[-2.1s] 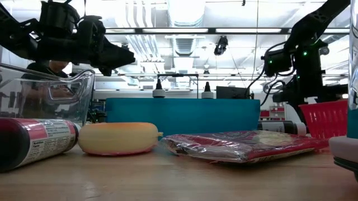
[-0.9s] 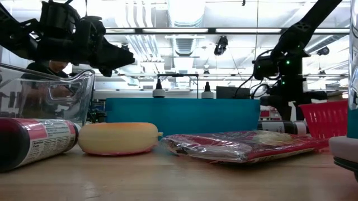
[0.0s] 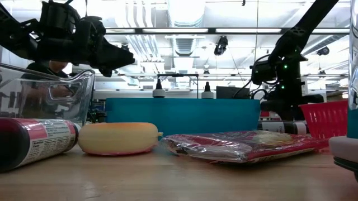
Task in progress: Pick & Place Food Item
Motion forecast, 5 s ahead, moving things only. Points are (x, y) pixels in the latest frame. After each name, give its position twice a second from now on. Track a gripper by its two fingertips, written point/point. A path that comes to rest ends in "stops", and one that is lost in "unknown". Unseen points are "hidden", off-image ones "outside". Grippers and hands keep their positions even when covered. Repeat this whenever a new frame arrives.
pink squeeze bottle: hidden hidden (284, 119) (247, 102) (221, 87) (210, 67) (205, 48) (202, 31) (196, 25) (194, 23) (193, 20)
robot's left gripper: (135, 61)/(133, 56) (135, 61)/(133, 57) (135, 61)/(133, 57) (135, 61)/(133, 57) (136, 50)/(134, 45) (136, 36)/(134, 31) (161, 25)/(158, 18) (176, 23)/(172, 12) (180, 27)/(177, 17) (197, 32)/(195, 22) (201, 27)/(199, 17)
robot's right gripper: (290, 132)/(297, 130) (287, 131)/(293, 130) (264, 122)/(270, 122) (226, 99)/(230, 99) (206, 79)/(210, 81) (195, 64)/(198, 66) (195, 28)/(196, 32) (192, 17)/(193, 22) (188, 4)/(188, 9) stops

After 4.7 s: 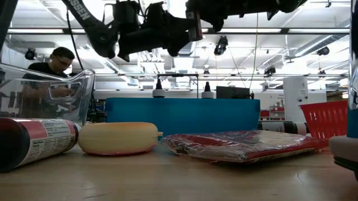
pink squeeze bottle: (194, 22) (193, 19) (193, 18) (193, 19) (192, 22) (181, 27) (152, 31) (142, 42) (142, 46) stops
robot's left gripper: (200, 32)/(198, 21) (201, 28)/(199, 17) (201, 24)/(200, 20) (201, 24)/(200, 21) (201, 27)/(200, 24) (191, 33)/(190, 30) (158, 40)/(156, 37) (149, 53)/(148, 50) (148, 58)/(147, 55) stops
robot's right gripper: (186, 5)/(186, 10) (186, 1)/(186, 7) (186, 0)/(186, 6) outside/(186, 7) outside/(191, 6) (206, 2)/(207, 9) (211, 11)/(211, 18) (199, 10)/(199, 18) (178, 25)/(179, 32) (157, 22)/(160, 29) (150, 21)/(154, 30)

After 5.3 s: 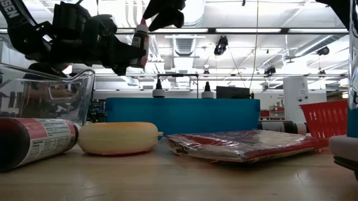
pink squeeze bottle: (140, 45) (140, 45) (140, 45) (140, 45) (140, 45) (140, 45) (139, 45) (141, 47) (151, 50) (165, 58) (175, 73)
robot's left gripper: (147, 56)/(146, 54) (148, 56)/(146, 53) (148, 56)/(146, 53) (148, 55)/(146, 53) (148, 55)/(146, 53) (148, 55)/(146, 52) (148, 55)/(144, 50) (139, 49)/(131, 40) (120, 46)/(111, 38) (114, 51)/(104, 43) (112, 46)/(101, 36)
robot's right gripper: (148, 18)/(152, 29) (144, 23)/(148, 34) (138, 27)/(142, 38) (138, 31)/(141, 39) (138, 32)/(140, 38) (138, 33)/(140, 38) (139, 34)/(140, 38) (141, 36)/(142, 40) (149, 38)/(152, 42) (169, 46)/(171, 49) (173, 63)/(176, 66)

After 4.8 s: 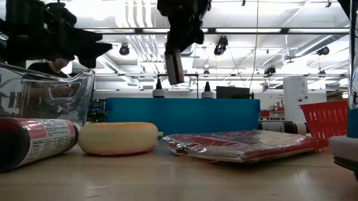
pink squeeze bottle: (173, 63) (178, 84) (179, 103) (179, 109) stops
robot's left gripper: (112, 46)/(102, 37) (112, 45)/(101, 36) (112, 45)/(101, 36) (112, 45)/(101, 35) (112, 45)/(101, 35) (112, 45)/(101, 35) (112, 45)/(101, 35) (111, 48)/(101, 39) (111, 51)/(101, 42) (113, 55)/(105, 46) (115, 60)/(111, 53)
robot's right gripper: (170, 53)/(173, 56) (174, 74)/(177, 77) (175, 89)/(178, 93) (174, 96)/(177, 99) (173, 104)/(175, 108) (172, 101)/(178, 108) (166, 89)/(173, 96) (161, 69)/(167, 75) (163, 7)/(165, 16) (209, 9)/(209, 18) (225, 18)/(224, 27)

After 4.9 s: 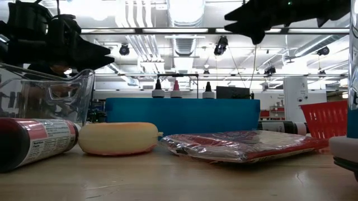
robot's left gripper: (115, 60)/(111, 52) (115, 63)/(110, 54) (123, 79)/(122, 74) (132, 82)/(133, 78) (133, 86)/(136, 82) (131, 97)/(136, 94) (135, 109)/(140, 109) (132, 112)/(138, 112) (133, 119)/(138, 118) (132, 119)/(137, 119) (129, 127)/(134, 127)
robot's right gripper: (225, 19)/(224, 28) (231, 23)/(229, 30) (250, 27)/(247, 34) (257, 32)/(253, 40) (256, 41)/(253, 46) stops

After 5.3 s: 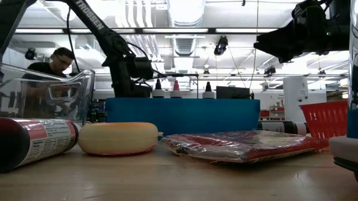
soft bread bun: hidden hidden hidden hidden (143, 91) (141, 73) (128, 54) (126, 51) (131, 51) (143, 51) (148, 43)
robot's left gripper: (129, 129)/(133, 129) (131, 128)/(134, 129) (132, 128)/(133, 128) (137, 119)/(137, 119) (146, 92)/(146, 92) (144, 72)/(144, 72) (130, 52)/(130, 52) (126, 49)/(126, 49) (131, 48)/(131, 48) (143, 48)/(143, 48) (147, 39)/(147, 39)

